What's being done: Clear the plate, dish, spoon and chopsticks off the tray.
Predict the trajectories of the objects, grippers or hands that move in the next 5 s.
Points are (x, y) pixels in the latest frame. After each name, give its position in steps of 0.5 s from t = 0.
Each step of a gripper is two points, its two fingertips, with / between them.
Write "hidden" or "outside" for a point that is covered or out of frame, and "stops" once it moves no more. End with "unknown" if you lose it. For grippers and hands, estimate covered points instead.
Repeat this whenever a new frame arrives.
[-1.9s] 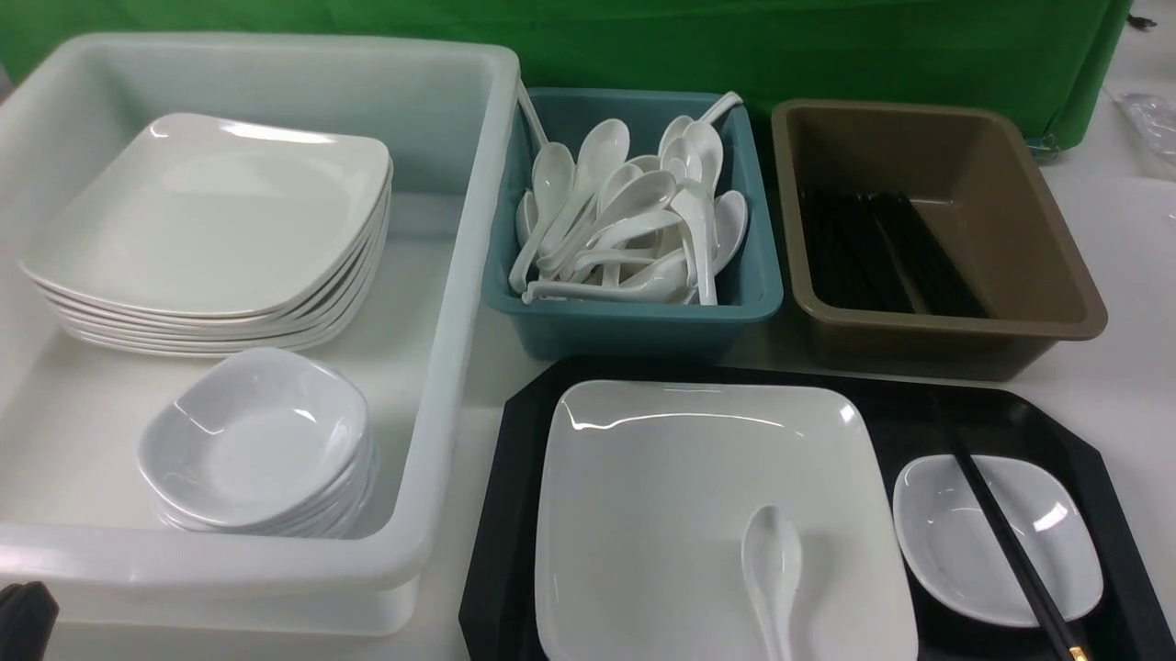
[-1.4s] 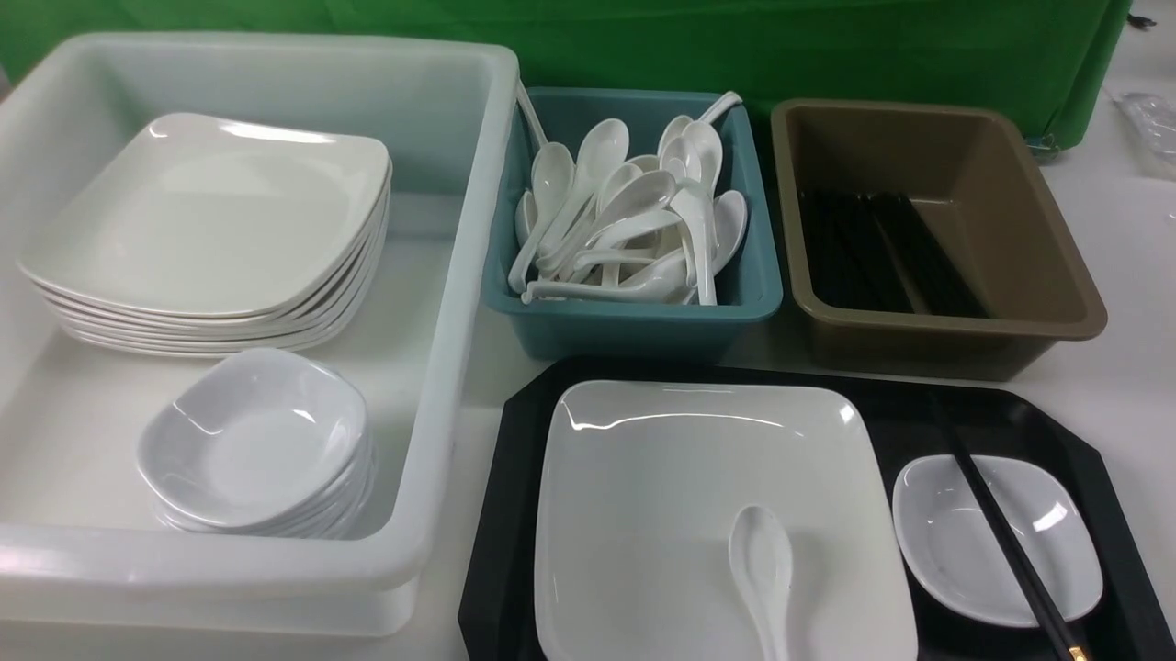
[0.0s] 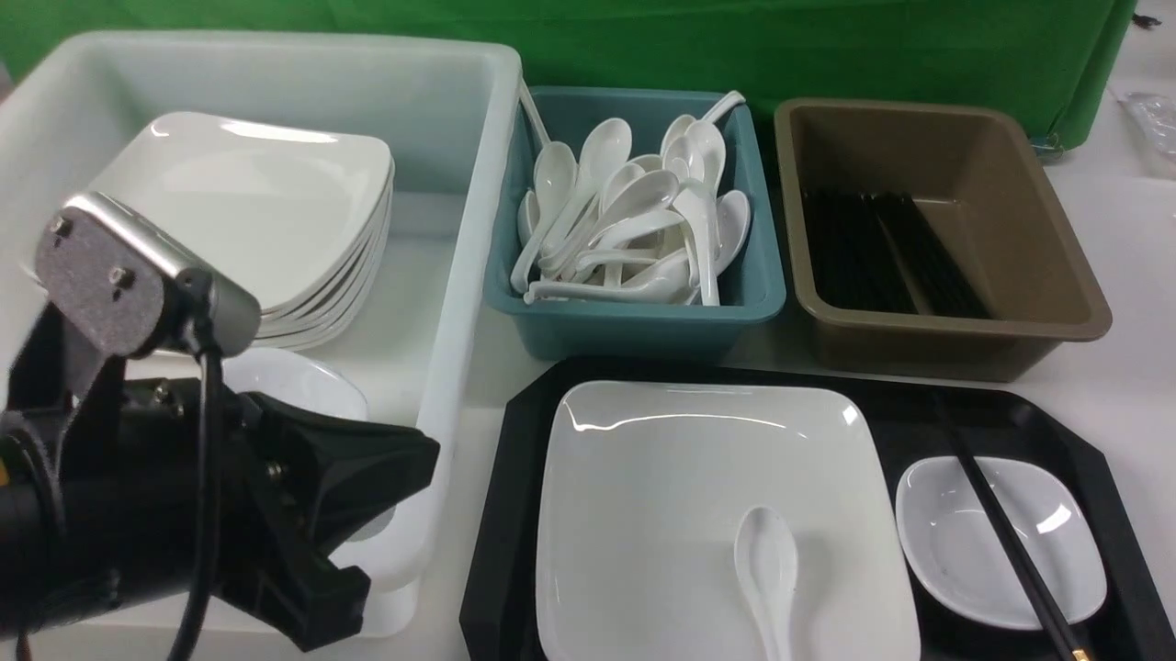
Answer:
black chopsticks: (1009, 533) (1009, 533) (1009, 533) (993, 400) (973, 235) (944, 110) (886, 253) stops
small white dish: (998, 540) (998, 540) (998, 540) (998, 540) (998, 540) (998, 540) (998, 540) (998, 536) (998, 519) (998, 501) (761, 426)
robot's left gripper: (416, 458)/(419, 460) (411, 468)/(413, 470) (385, 461)/(387, 464) (385, 461)/(387, 464) (382, 415)/(385, 418) (375, 372)/(377, 374) (374, 370)/(377, 372) (381, 390)/(384, 392) (386, 405)/(388, 408) (386, 425)/(389, 428) (299, 416)/(302, 419)
robot's right gripper: outside (1102, 551)/(1142, 540) (993, 563)/(1045, 552) (992, 574)/(1016, 568) (989, 465)/(1004, 458) (913, 101)/(935, 101) (963, 199)/(1006, 187) (989, 584)/(1010, 549) (934, 613)/(962, 549) (944, 597)/(957, 564) (829, 352)/(835, 342)

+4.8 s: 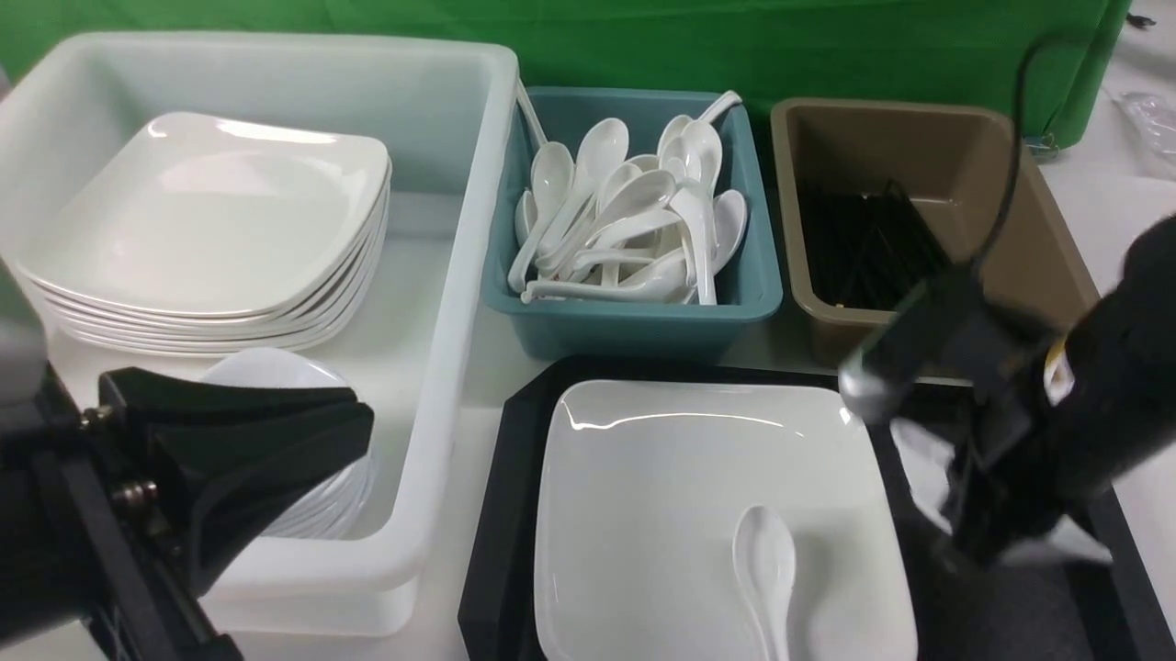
small white dish: (998, 490) (405, 330) (276, 335) (263, 382) (250, 430) stops
white soup spoon: (766, 582) (766, 582) (766, 582) (766, 582) (766, 582) (766, 582) (766, 582) (766, 582) (743, 434) (685, 329) (617, 236)
robot's left gripper: (349, 419)/(352, 423) outside outside outside (271, 570)/(274, 573) (561, 574)/(563, 576) (770, 639)/outside (732, 631)/outside (761, 538)/(779, 552) (629, 69)/(647, 73) (550, 72)/(623, 88)
robot's right gripper: (948, 511)/(953, 503) (403, 333)/(405, 318) (237, 450)/(236, 438) (371, 419)/(372, 338) (789, 374)/(803, 354) outside outside outside outside outside outside

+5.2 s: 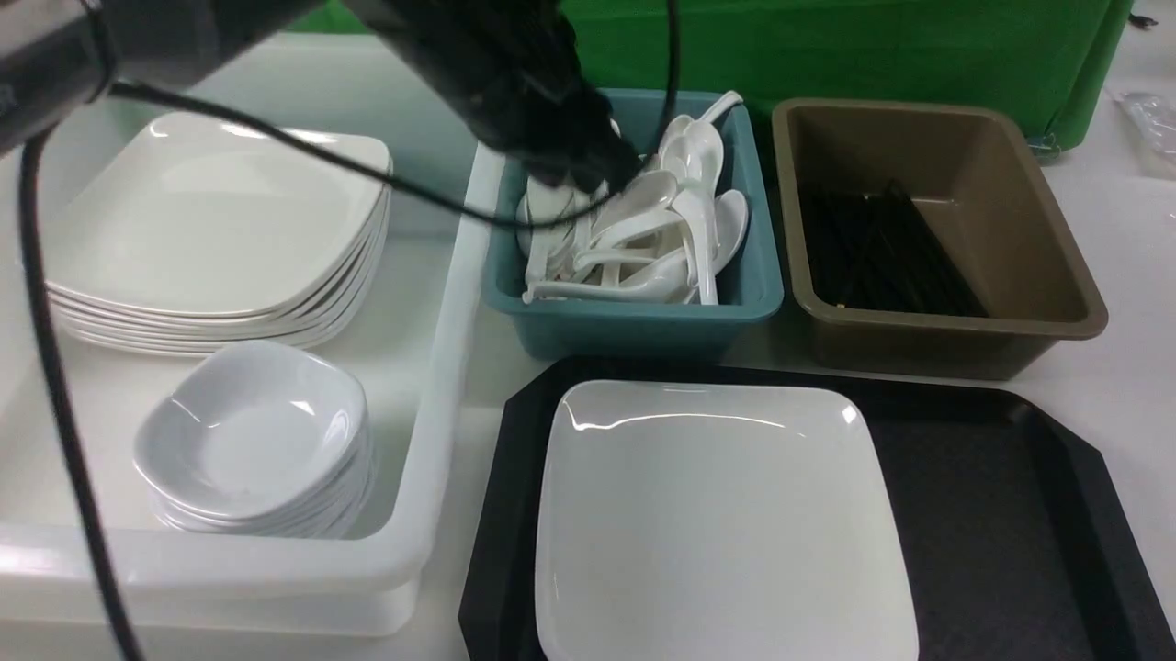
white square plate: (722, 531) (722, 531) (722, 531) (725, 526) (720, 511) (722, 530) (698, 543) (767, 443) (560, 169) (248, 125) (217, 211)
robot's left gripper: (573, 158)/(594, 172) (576, 631)/(571, 655) (561, 599)/outside (572, 587)/(547, 653) (583, 594)/(571, 628) outside (610, 630)/(609, 635) (661, 515)/(661, 523) (481, 249)/(482, 257) (224, 177)/(227, 183) (219, 252)/(221, 256)
robot's right gripper: outside outside outside outside outside outside outside outside outside (1163, 418)/(1168, 415) (1139, 452)/(1143, 449)

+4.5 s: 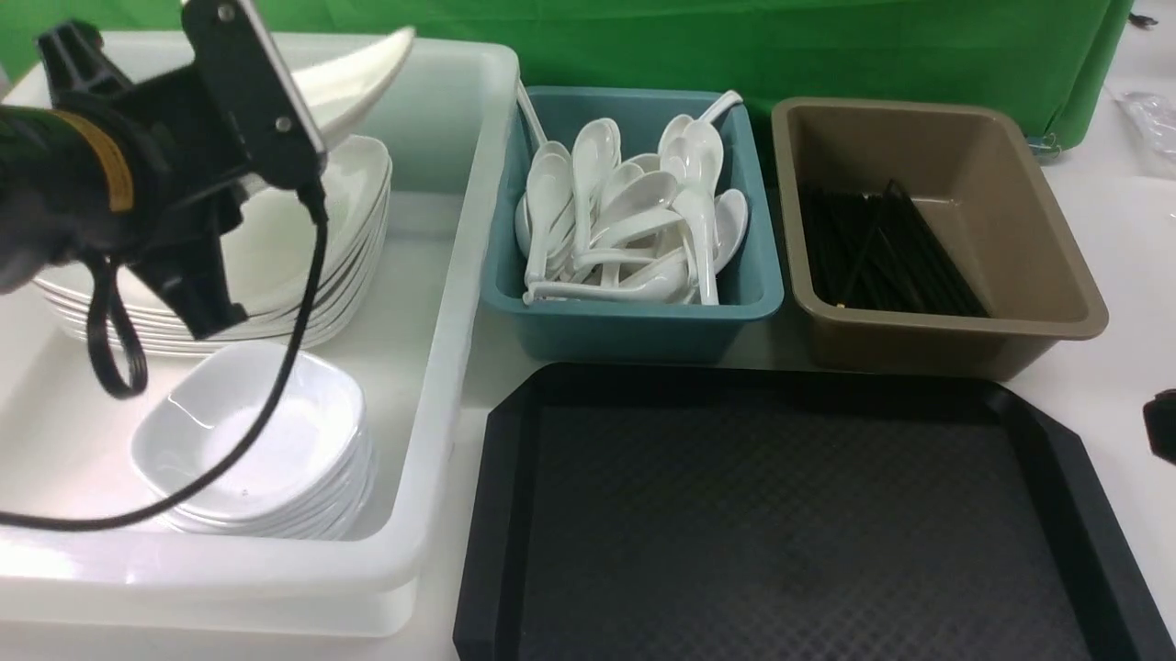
white square plate: (248, 125) (217, 211) (213, 213) stops
robot's left gripper: (224, 177)/(227, 183) (219, 252)/(221, 256) (221, 272)/(223, 277) (217, 269)/(249, 329) (204, 137)/(216, 144) (72, 381)/(74, 382) (151, 515)/(154, 516) (153, 530)/(155, 532) stops
robot's right gripper: (1163, 418)/(1168, 415) (1139, 452)/(1143, 449) (1125, 475)/(1130, 471) (1125, 476)/(1130, 470) (1122, 474)/(1129, 467) (1119, 476)/(1132, 465) (1114, 480)/(1136, 463) outside outside outside outside

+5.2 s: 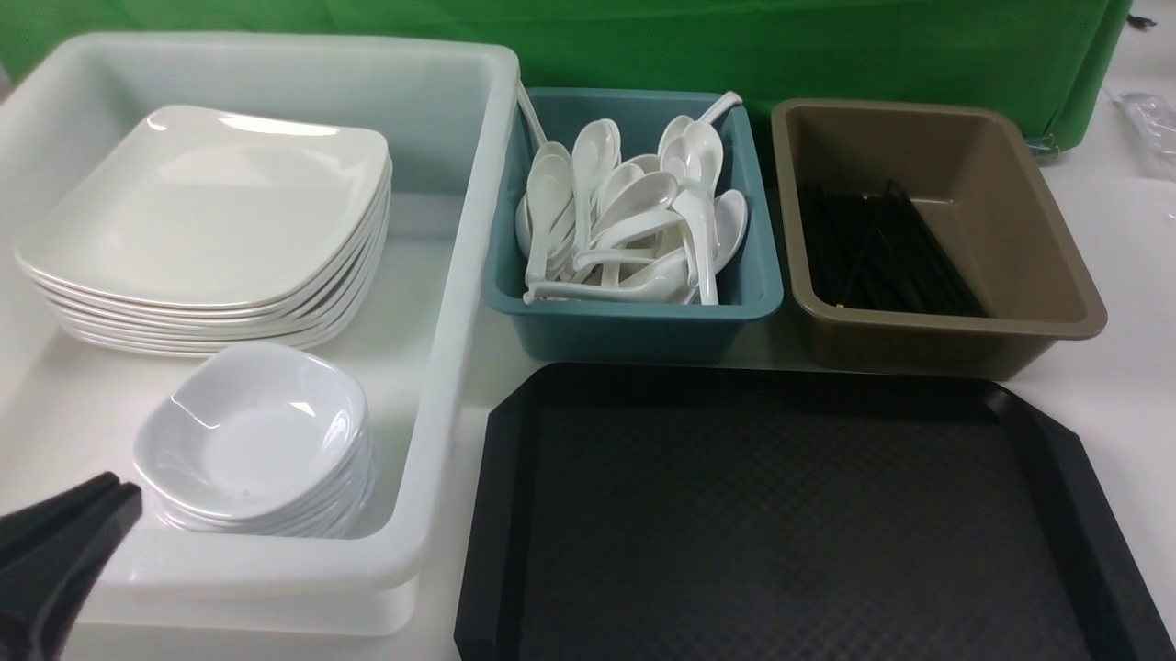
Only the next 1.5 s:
robot's left gripper: (126, 503)/(129, 504) outside (14, 613)/(17, 613) (11, 608)/(13, 608)

